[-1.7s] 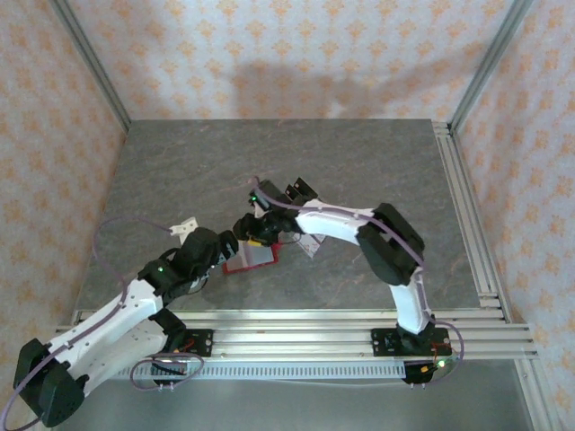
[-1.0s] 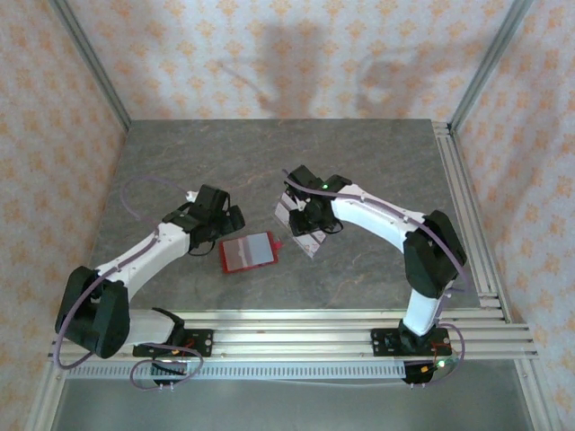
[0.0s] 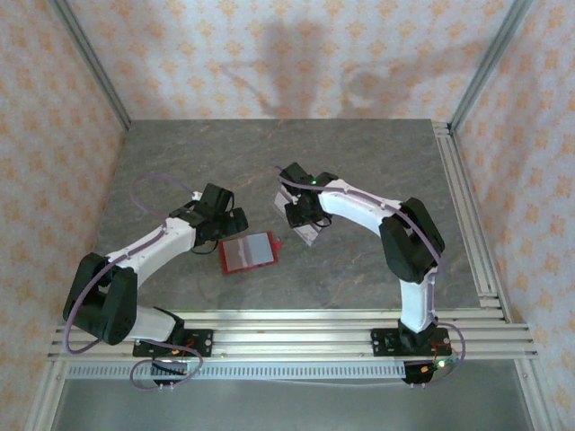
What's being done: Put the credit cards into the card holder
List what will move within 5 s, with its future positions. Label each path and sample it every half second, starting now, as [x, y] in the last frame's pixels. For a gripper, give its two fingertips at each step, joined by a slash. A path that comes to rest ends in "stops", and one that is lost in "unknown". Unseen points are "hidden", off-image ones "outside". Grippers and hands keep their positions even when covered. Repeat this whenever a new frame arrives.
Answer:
red card holder: [249, 252] [249, 252] [249, 252] [249, 252] [249, 252] [249, 252] [249, 252] [249, 252] [252, 251] [261, 248] [265, 251]
white patterned credit card: [284, 206] [286, 201] [289, 196] [290, 193] [290, 193] [289, 194] [284, 205] [259, 231] [255, 241] [266, 239] [266, 238]
white patterned credit card: [291, 197] [293, 192] [295, 187] stops
white patterned credit card: [305, 230] [307, 225] [309, 221] [310, 217] [310, 216] [312, 212] stops
robot's left gripper: [209, 232]/[239, 221] [209, 231]/[239, 221] [210, 230]/[240, 220] [210, 230]/[240, 220] [210, 230]/[240, 220] [209, 230]/[239, 220] [195, 251]/[226, 240] [188, 260]/[219, 248] [190, 255]/[221, 243] [196, 251]/[227, 241] [211, 245]/[243, 241]
robot's right gripper: [296, 221]/[307, 218] [299, 209]/[310, 206] [303, 219]/[313, 217] [303, 214]/[310, 212] [306, 215]/[308, 214] [305, 208]/[305, 208] [285, 205]/[285, 205] [255, 235]/[255, 235] [261, 235]/[261, 235] [274, 236]/[274, 236] [270, 233]/[270, 233]

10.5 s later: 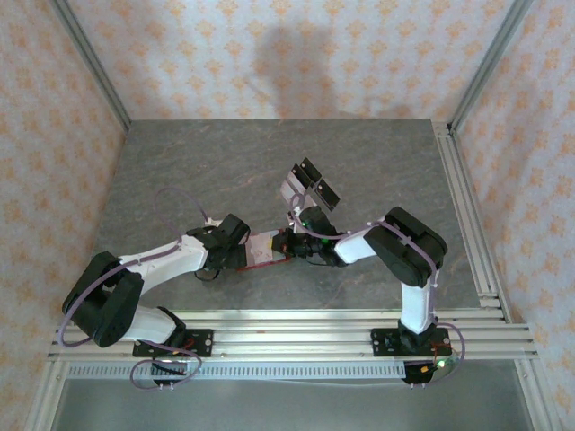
robot's left gripper: [206, 259]/[236, 257] [206, 259]/[236, 257] [206, 259]/[236, 257] [206, 259]/[236, 257] [206, 259]/[236, 257] [206, 259]/[236, 257] [206, 259]/[237, 256] [196, 250]/[227, 241] [200, 254]/[230, 247] stops
robot's right gripper: [270, 245]/[270, 245] [272, 243]/[272, 243] [272, 244]/[272, 244] [270, 243]/[270, 243] [266, 245]/[266, 245] [265, 245]/[265, 245] [258, 243]/[267, 245] [270, 237]/[275, 237] [274, 246]/[275, 246] [267, 247]/[267, 247] [256, 248]/[256, 248]

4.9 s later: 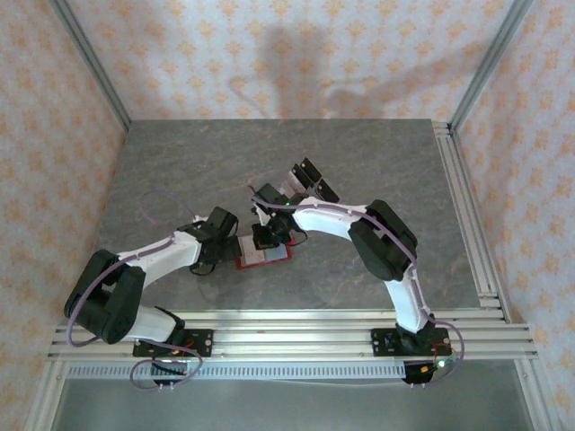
robot's right gripper: [259, 248]/[259, 248] [262, 245]/[262, 245] [265, 246]/[265, 246] [262, 247]/[262, 247] [254, 247]/[254, 247] [266, 245]/[266, 245] [273, 247]/[273, 247] [267, 243]/[267, 243] [267, 248]/[267, 248] [259, 249]/[259, 249] [259, 251]/[259, 251]

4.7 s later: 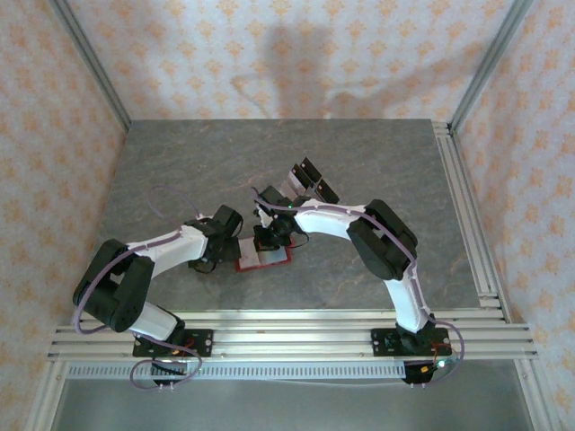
robot's left gripper: [201, 257]/[230, 252] [200, 253]/[231, 246] [198, 259]/[228, 253] [201, 259]/[231, 254] [200, 259]/[231, 254] [195, 257]/[226, 251] [198, 250]/[230, 244] [201, 252]/[232, 246] [202, 253]/[233, 247] [207, 249]/[238, 243] [218, 258]/[249, 252]
robot's right gripper: [258, 250]/[258, 250] [261, 252]/[261, 252] [263, 253]/[263, 253] [260, 255]/[260, 255] [259, 254]/[259, 254] [266, 250]/[266, 250] [270, 238]/[280, 237] [271, 240]/[282, 238] [266, 246]/[277, 244] [257, 249]/[267, 249] [256, 249]/[267, 248]

